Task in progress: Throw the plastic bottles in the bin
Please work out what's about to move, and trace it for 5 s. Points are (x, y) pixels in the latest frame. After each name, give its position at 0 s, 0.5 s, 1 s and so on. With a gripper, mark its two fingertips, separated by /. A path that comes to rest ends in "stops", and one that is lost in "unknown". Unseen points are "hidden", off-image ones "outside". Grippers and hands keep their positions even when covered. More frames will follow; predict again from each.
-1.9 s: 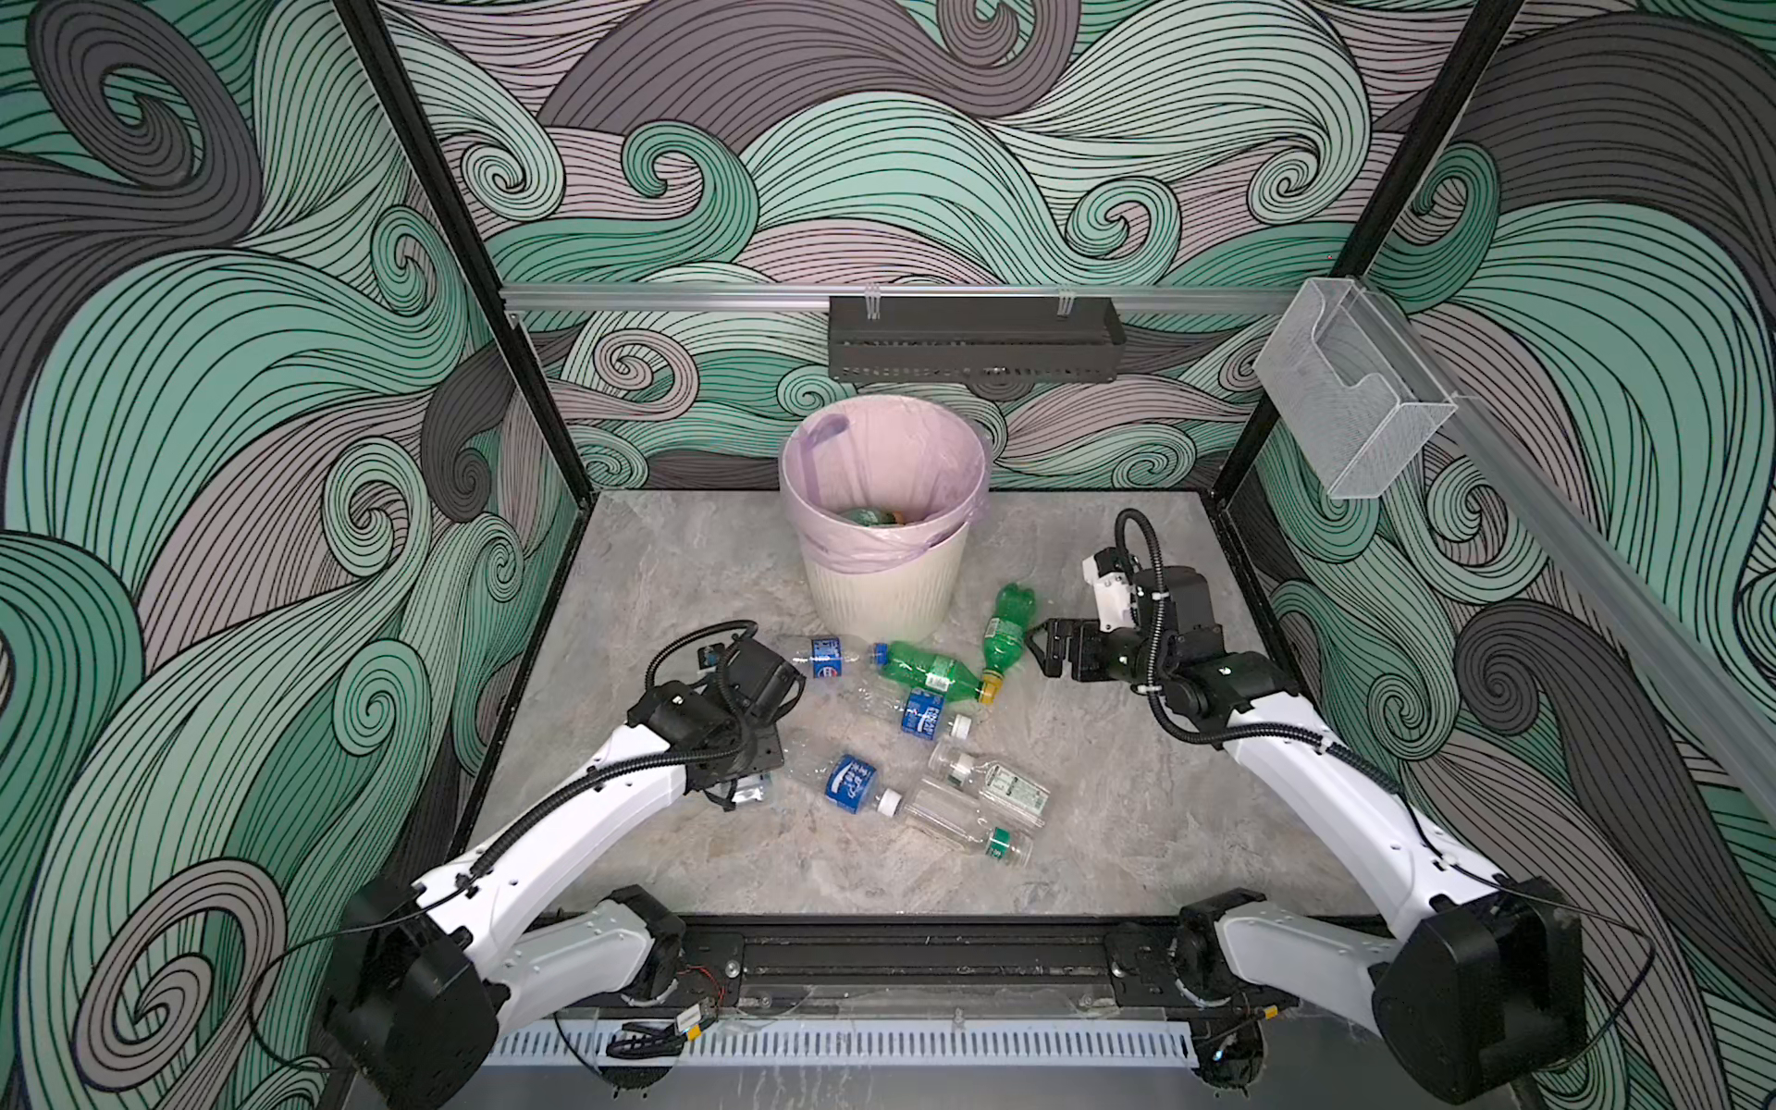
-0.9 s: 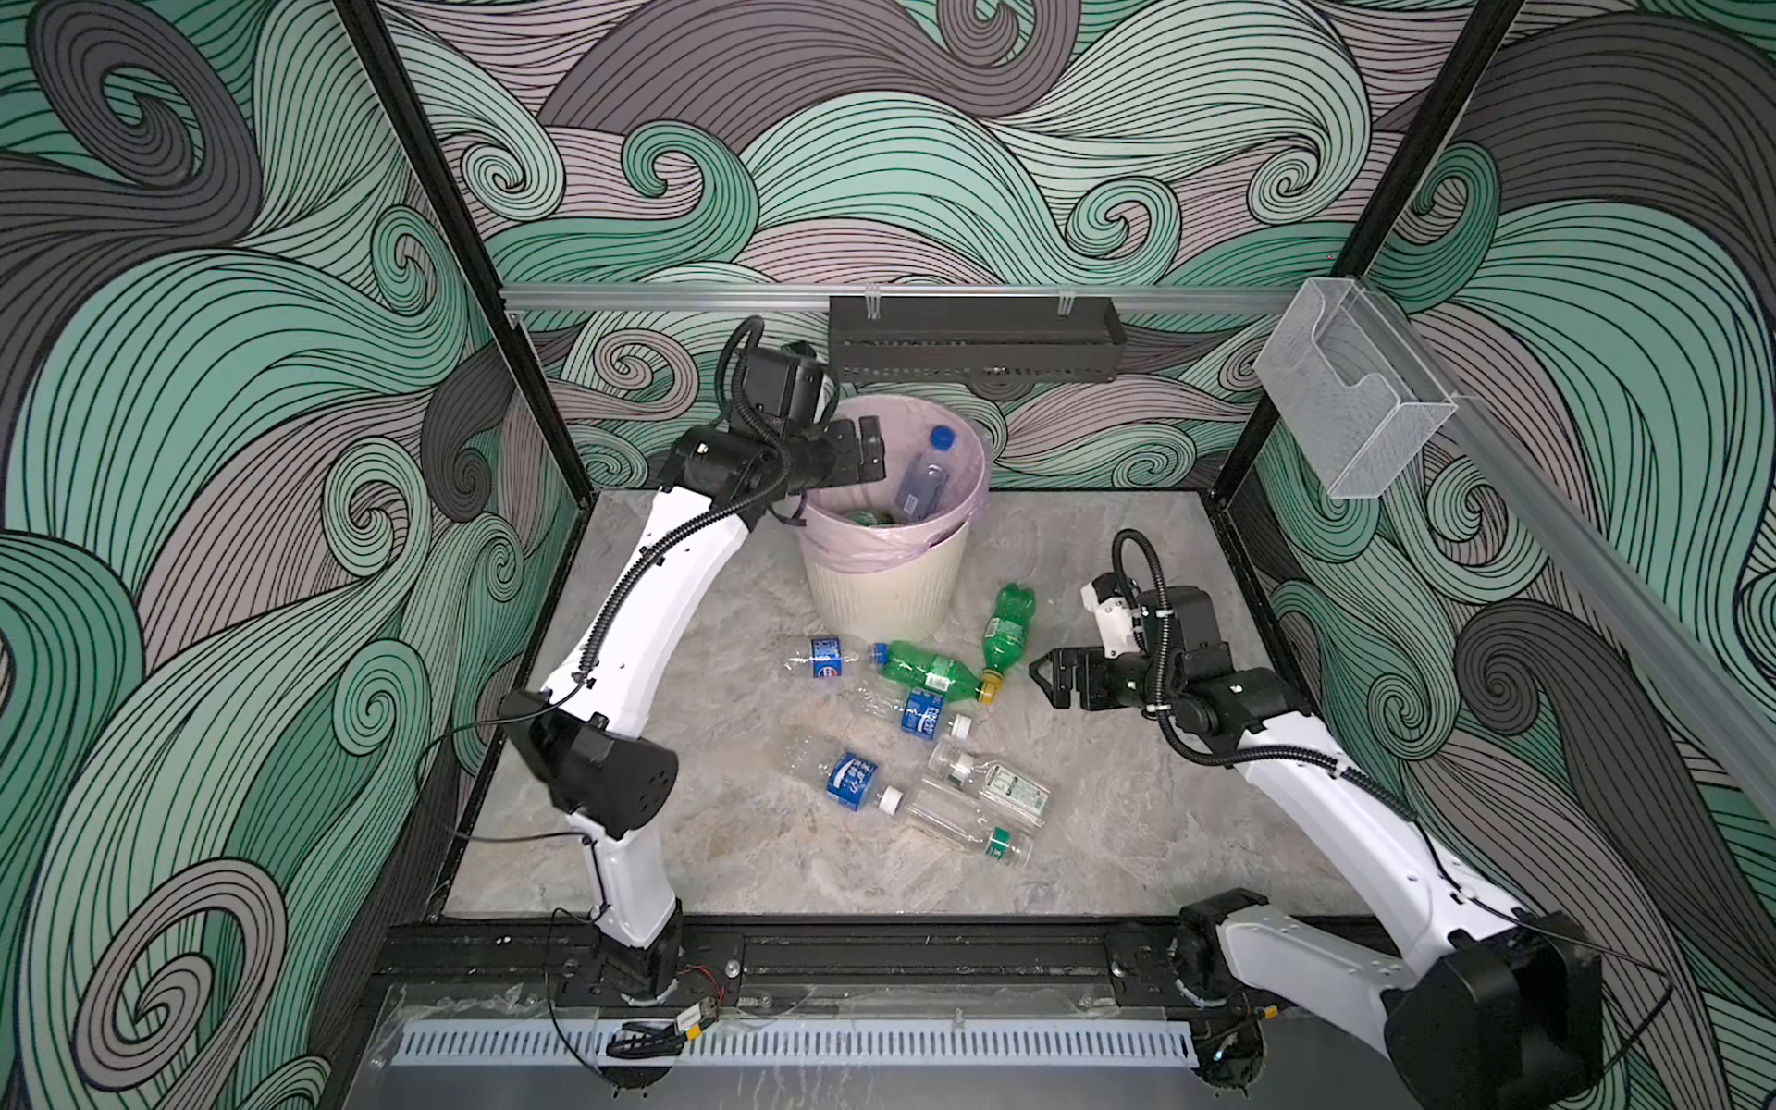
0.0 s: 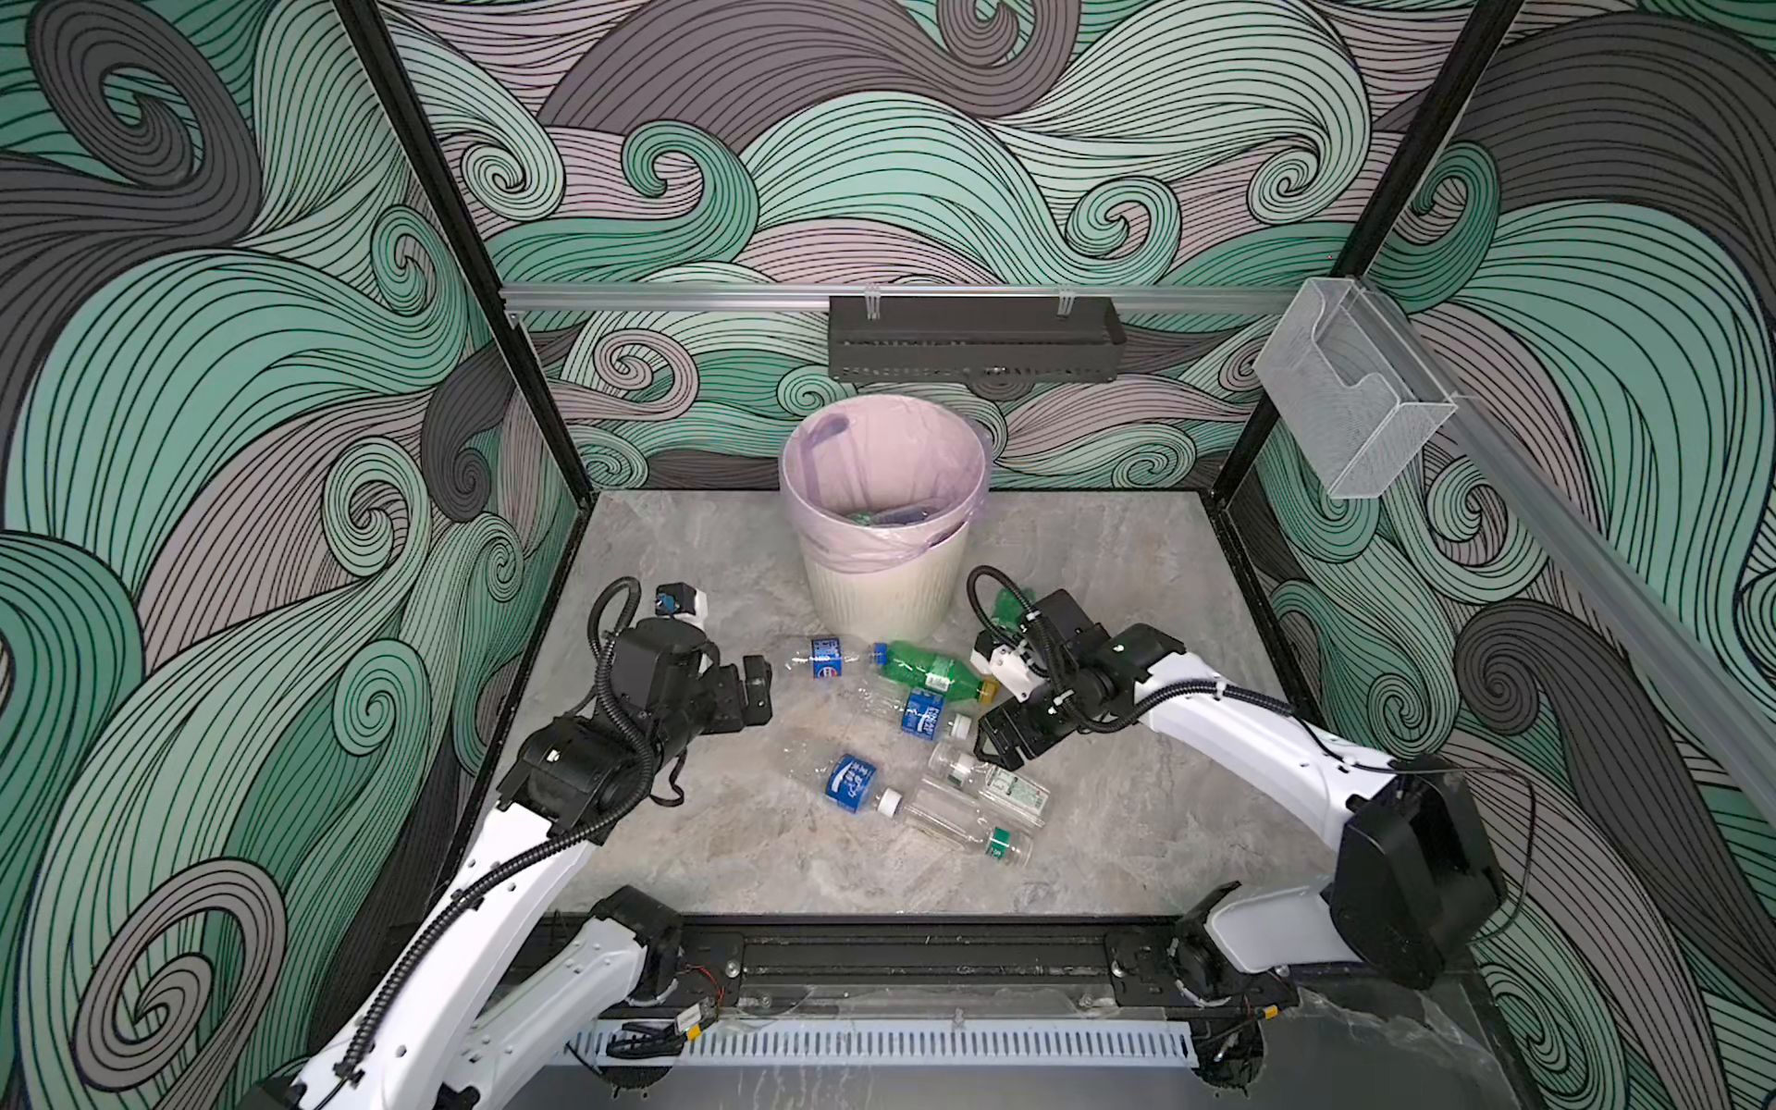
clear bottle with white label: (993, 783) (993, 783) (993, 783) (1005, 783) (1023, 740) (1041, 697) (916, 560) (843, 479) stops
robot's left gripper: (691, 676)/(769, 668) (672, 699)/(751, 688) (673, 702)/(752, 690) (666, 705)/(746, 693) (666, 711)/(745, 698) (667, 711)/(747, 699) (670, 710)/(749, 694) (663, 722)/(743, 701) (720, 772)/(785, 733) (752, 794)/(804, 744) (781, 798)/(832, 747)
robot's right gripper: (978, 756)/(1022, 727) (979, 787)/(1019, 760) (975, 798)/(1018, 772) (984, 791)/(1013, 774) (990, 751)/(1020, 738) (1013, 703)/(1045, 700) (917, 356)/(969, 358) (965, 540)/(1025, 523) (1010, 623)/(1076, 606) (1023, 628)/(1092, 609) (1030, 637)/(1100, 618)

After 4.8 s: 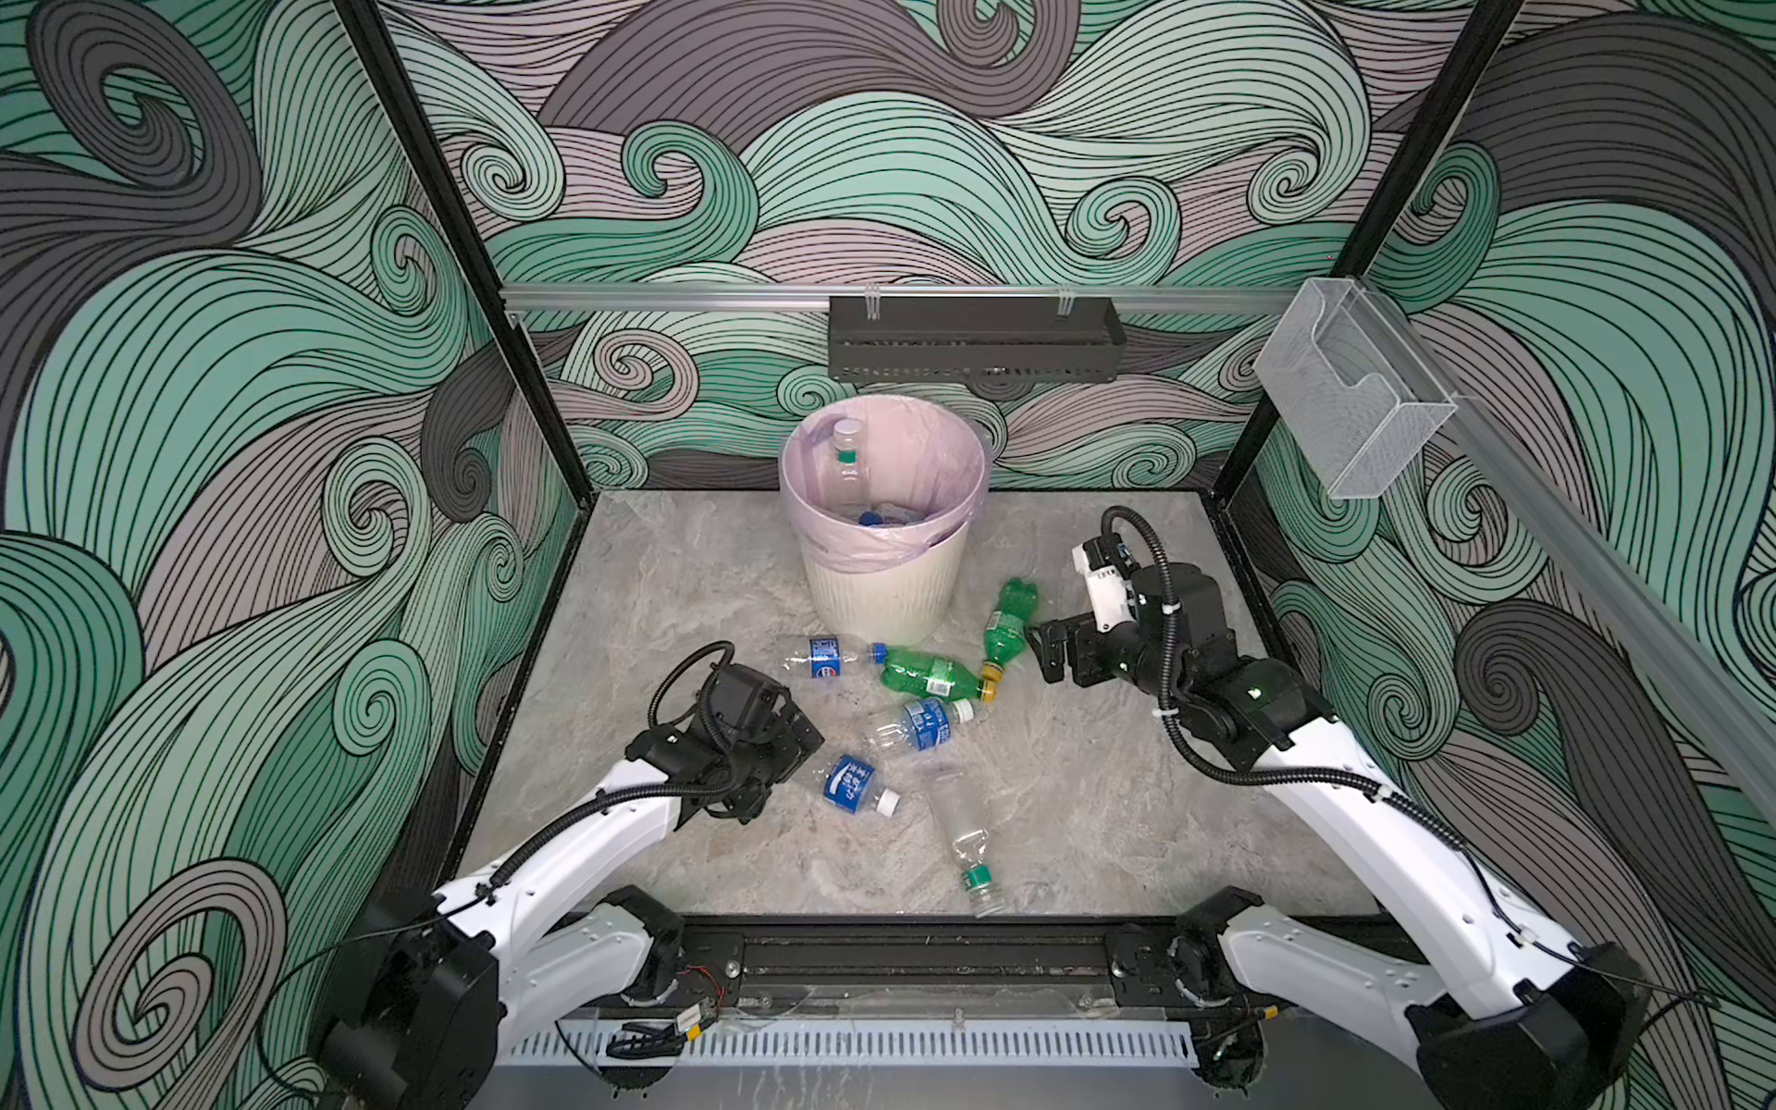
blue-label bottle with white cap: (838, 774) (838, 776) (836, 782) (820, 789) (785, 777) (835, 585) (878, 496) (885, 519) stops
clear bottle with green neck band: (968, 838) (968, 838) (968, 838) (968, 838) (968, 838) (968, 838) (968, 838) (968, 838) (968, 838) (973, 834) (988, 801)
robot's left gripper: (771, 789)/(820, 737) (794, 801)/(846, 752) (797, 789)/(843, 755) (794, 790)/(833, 769) (754, 759)/(796, 745) (771, 554)/(819, 541) (802, 461)/(878, 444) (687, 605)/(766, 583) (660, 706)/(736, 677) stops
robot's right gripper: (1028, 630)/(1097, 610) (1038, 639)/(1109, 620) (1048, 646)/(1120, 629) (1049, 648)/(1122, 631) (1038, 656)/(1107, 640) (1022, 669)/(1088, 654) (1021, 706)/(1082, 688) (971, 773)/(1018, 745) (946, 826)/(997, 796) (945, 833)/(987, 809) (959, 804)/(995, 787)

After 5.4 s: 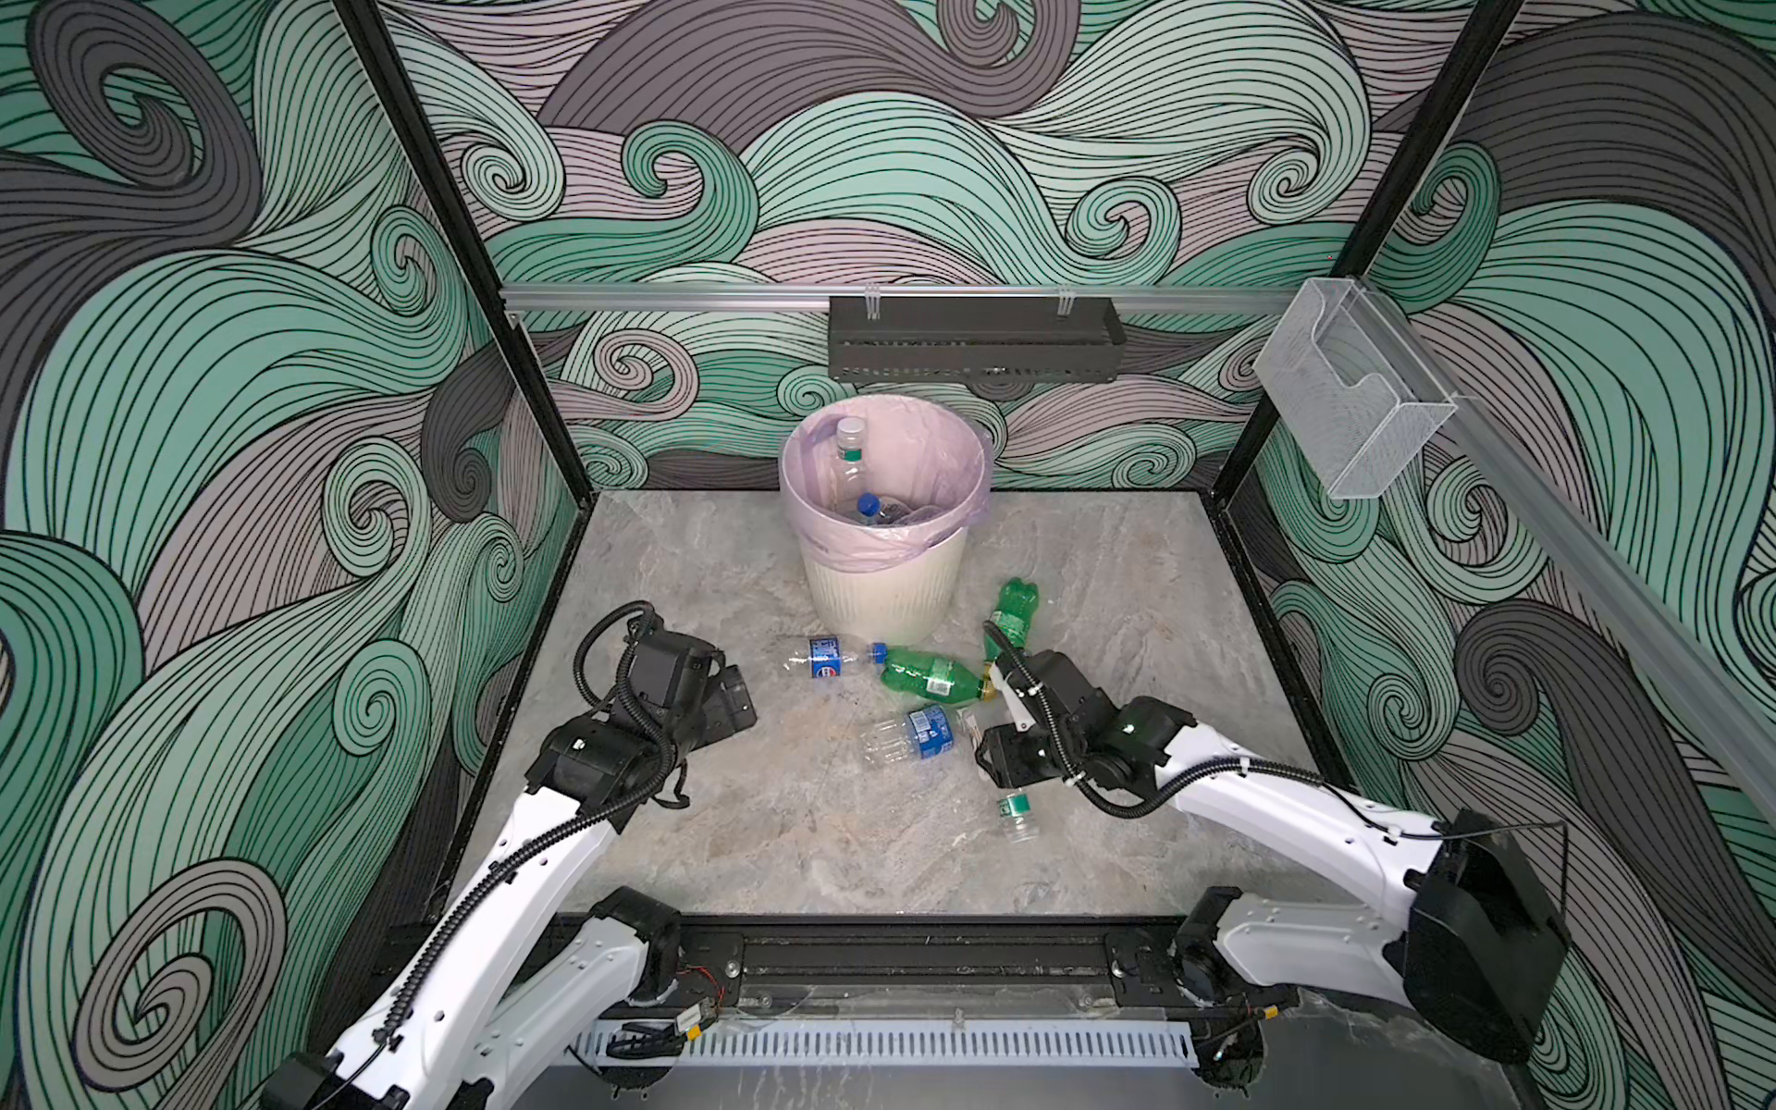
clear bottle with green neck band: (1002, 769) (970, 674) (939, 580) (907, 486) stops
green bottle with yellow cap: (1010, 627) (1010, 627) (1010, 627) (1010, 627) (1010, 627) (1010, 627) (1011, 627) (1016, 627) (1021, 633) (1016, 576) (1012, 519)
robot's left gripper: (665, 716)/(739, 688) (674, 718)/(746, 687) (677, 725)/(748, 693) (696, 718)/(764, 686) (724, 714)/(788, 681) (717, 704)/(781, 672) (704, 717)/(771, 686) stops
robot's right gripper: (979, 757)/(1013, 749) (922, 465)/(956, 458) (906, 458)/(968, 444) (968, 606)/(1027, 579) (987, 682)/(1040, 656) (995, 630)/(1053, 631) (991, 614)/(1040, 625) (991, 616)/(1030, 628) (999, 623)/(1031, 630) (1021, 631)/(1052, 636) (1017, 594)/(1046, 596)

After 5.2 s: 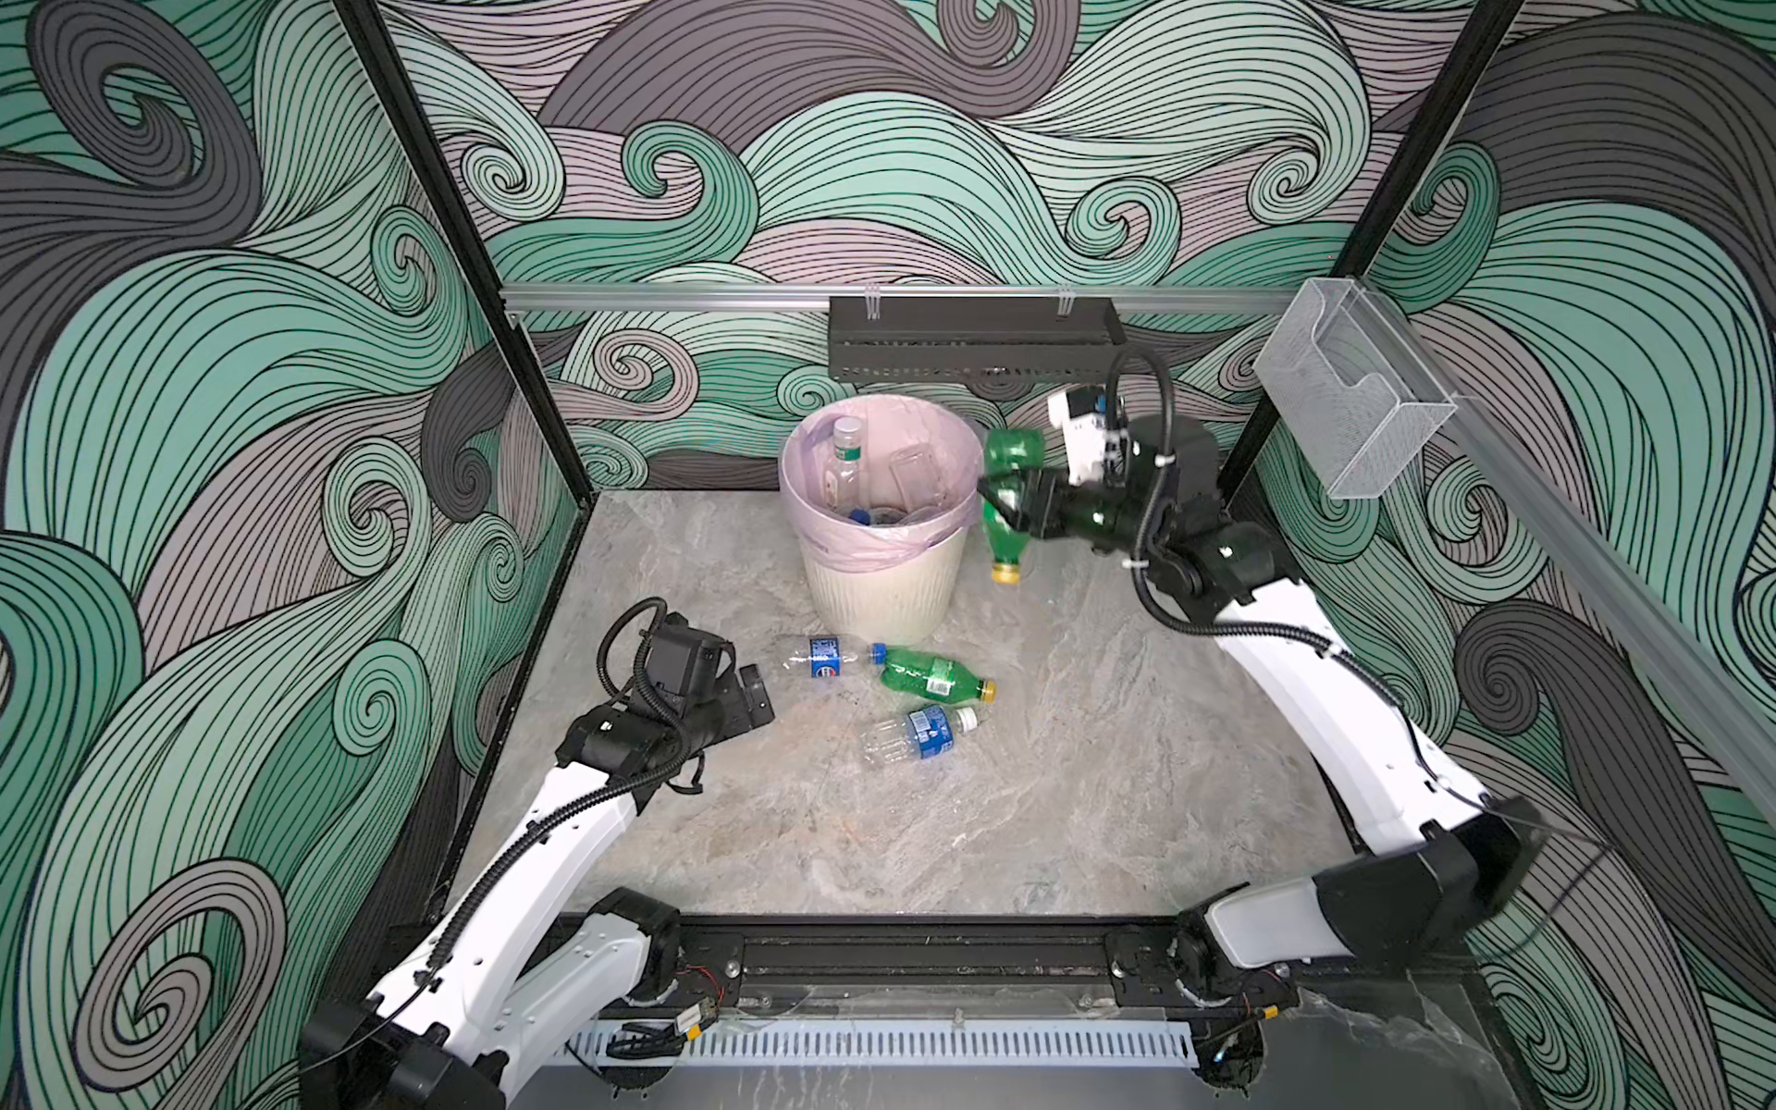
green bottle with yellow cap: (1010, 499) (857, 505) (874, 511) stops
blue-label bottle with blue cap: (824, 658) (824, 658) (824, 658) (824, 658) (824, 658) (824, 659) (824, 662) (809, 679) (782, 697) (769, 685) (800, 547)
robot's left gripper: (693, 716)/(762, 689) (705, 718)/(772, 692) (713, 718)/(779, 694) (723, 719)/(785, 685) (758, 718)/(804, 666) (786, 701)/(817, 645) (801, 689)/(825, 639) (797, 693)/(818, 659) (760, 699)/(789, 674) (734, 700)/(770, 688) (778, 480)/(817, 467)
robot's right gripper: (982, 484)/(1010, 484) (932, 450)/(987, 451) (972, 585)/(1025, 562) (980, 677)/(1029, 653) (986, 683)/(1037, 660) stops

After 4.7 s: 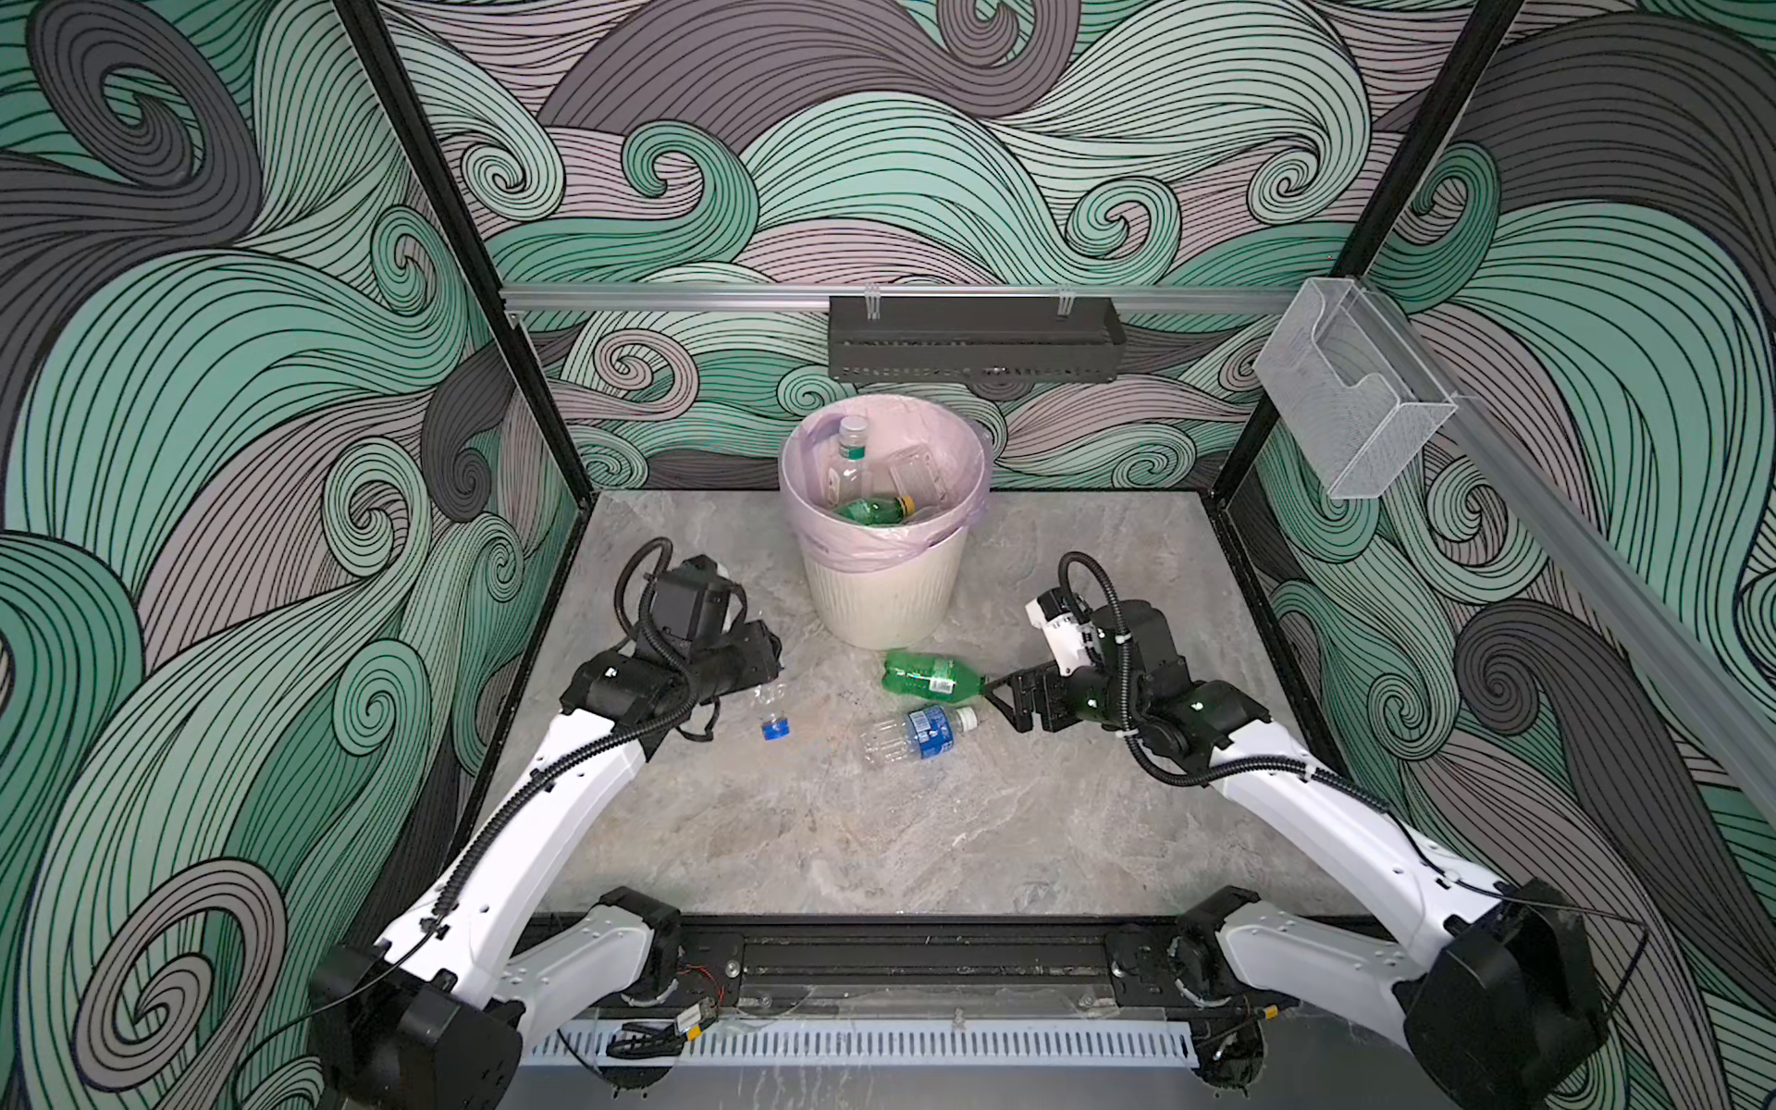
blue-label bottle with blue cap: (763, 680) (831, 528) (899, 488) stops
green bottle with yellow cap: (938, 677) (938, 677) (938, 677) (938, 677) (938, 677) (925, 677) (921, 679) (943, 684) (943, 674) (962, 606) (980, 538)
robot's left gripper: (742, 655)/(778, 645) (795, 397)/(857, 372) (717, 576)/(784, 555) (663, 708)/(733, 684) (654, 725)/(724, 699) stops
robot's right gripper: (986, 691)/(1037, 674) (988, 691)/(1038, 672) (975, 686)/(1018, 666) (941, 687)/(984, 667) (923, 681)/(962, 662) (916, 682)/(950, 668) (921, 688)/(954, 676) (936, 703)/(981, 685) (925, 690)/(963, 676) (975, 682)/(1011, 672) (1010, 677)/(1047, 666)

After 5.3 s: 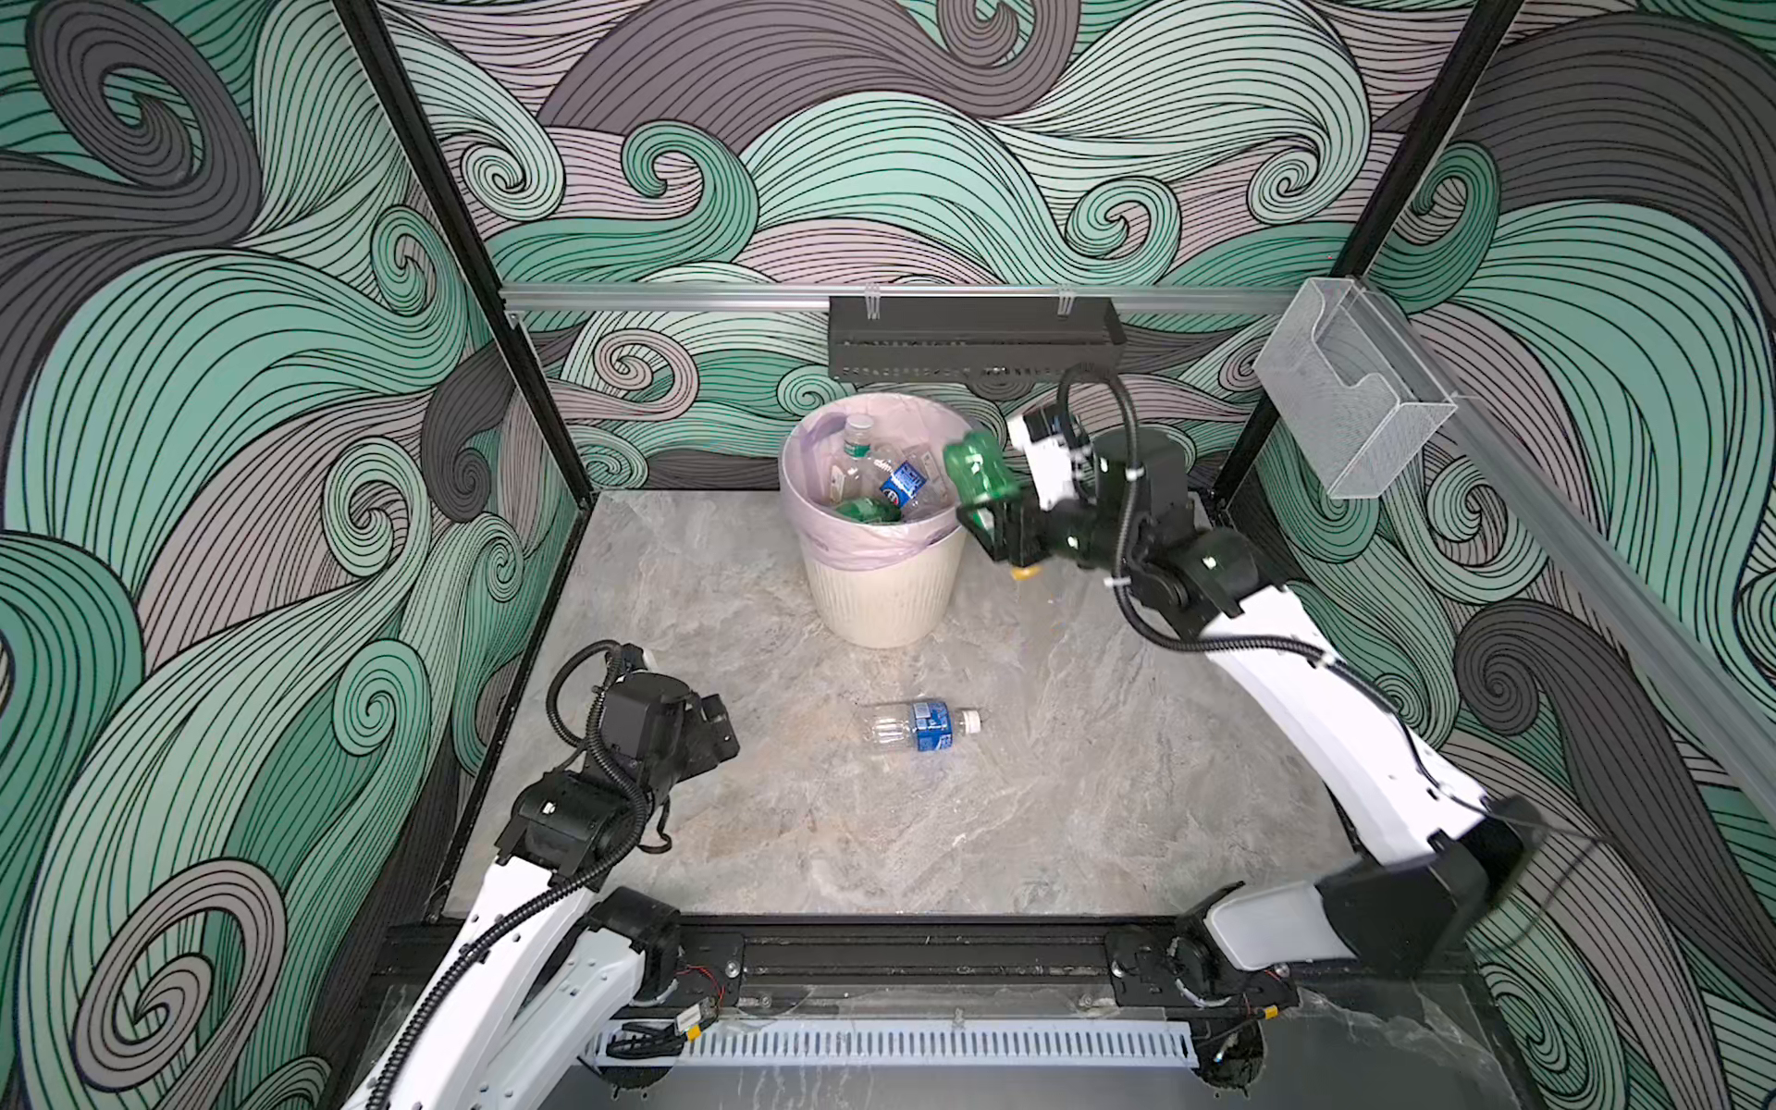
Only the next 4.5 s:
green bottle with yellow cap: (991, 497) (920, 499) (880, 516) stops
blue-label bottle with white cap: (919, 724) (920, 733) (919, 736) (919, 731) (919, 734) (924, 743) (939, 748) (984, 704) (956, 449) (935, 446)
robot's left gripper: (653, 739)/(724, 711) (637, 745)/(714, 715) (645, 741)/(721, 712) (643, 741)/(719, 713) (638, 744)/(715, 715) (638, 744)/(714, 715) (638, 744)/(714, 714) (645, 739)/(721, 711) (662, 718)/(736, 691) (654, 693)/(729, 666)
robot's right gripper: (961, 514)/(1000, 500) (912, 498)/(971, 473) (956, 631)/(1003, 582) (923, 735)/(951, 680) (897, 759)/(919, 707) (893, 759)/(916, 724) (904, 751)/(928, 725) (958, 694)/(989, 679) (942, 459)/(980, 444) (903, 445)/(966, 420)

